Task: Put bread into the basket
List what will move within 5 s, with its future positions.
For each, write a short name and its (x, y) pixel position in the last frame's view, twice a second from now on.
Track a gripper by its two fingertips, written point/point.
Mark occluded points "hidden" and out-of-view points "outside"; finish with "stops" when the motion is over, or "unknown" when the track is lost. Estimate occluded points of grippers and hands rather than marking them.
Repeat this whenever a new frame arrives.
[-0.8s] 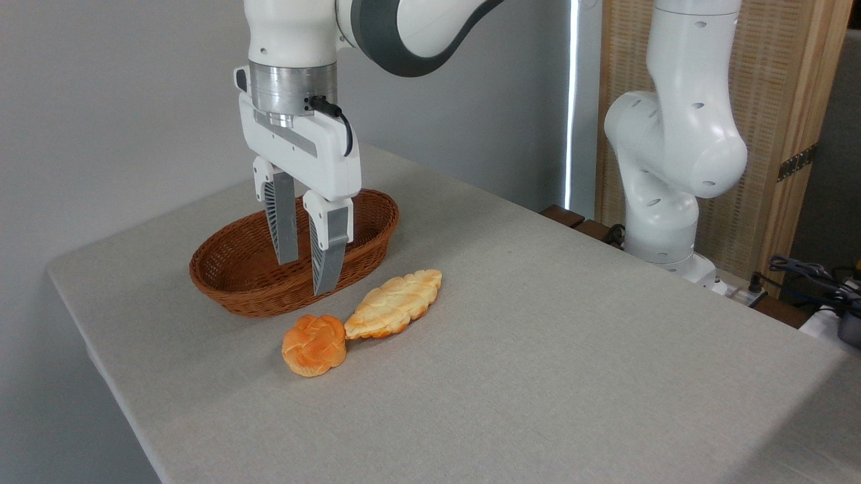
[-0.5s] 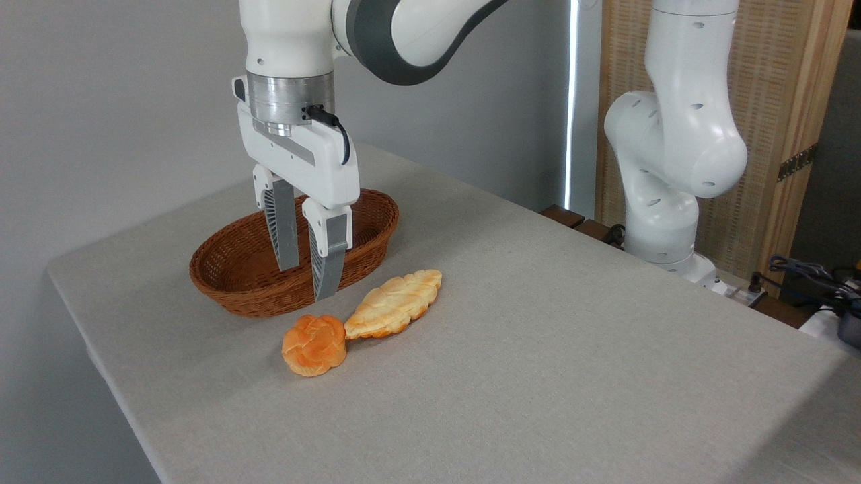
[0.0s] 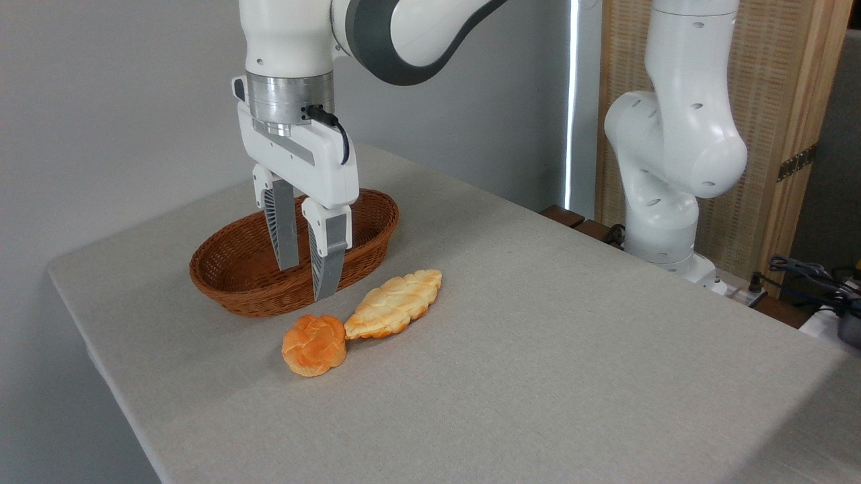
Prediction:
round orange bread roll: (313, 346) (313, 346) (313, 346) (313, 346) (313, 346) (313, 346) (313, 345) (310, 344) (308, 343) (298, 325) (275, 281)
robot gripper: (288, 268)/(324, 298) (288, 268)/(324, 298) (288, 268)/(324, 298) (288, 268)/(324, 298) (295, 292)/(330, 324) (301, 317)/(337, 350) (305, 333)/(337, 364) (302, 334)/(330, 360) (300, 335)/(322, 356) (290, 319)/(309, 336) (268, 275)/(287, 292)

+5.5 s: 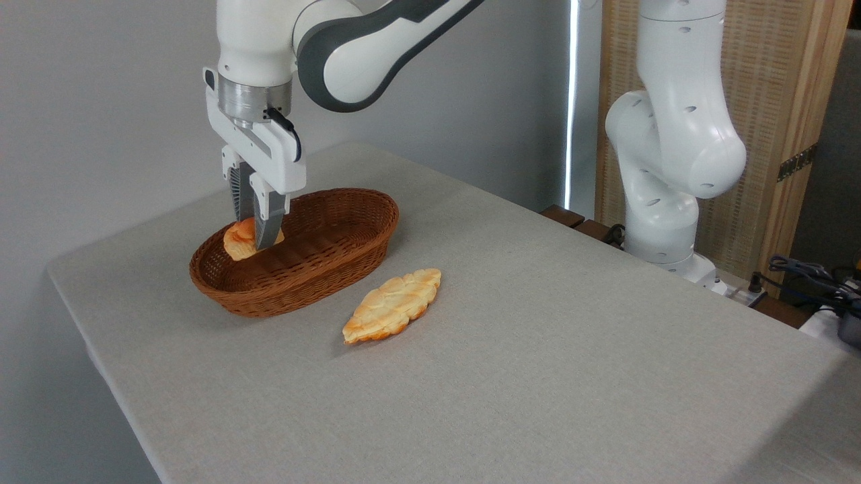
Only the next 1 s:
round orange bread roll: (252, 237) (285, 270) (285, 273)
robot gripper: (246, 231)/(265, 247) (239, 223)/(272, 255) (245, 273)/(282, 305)

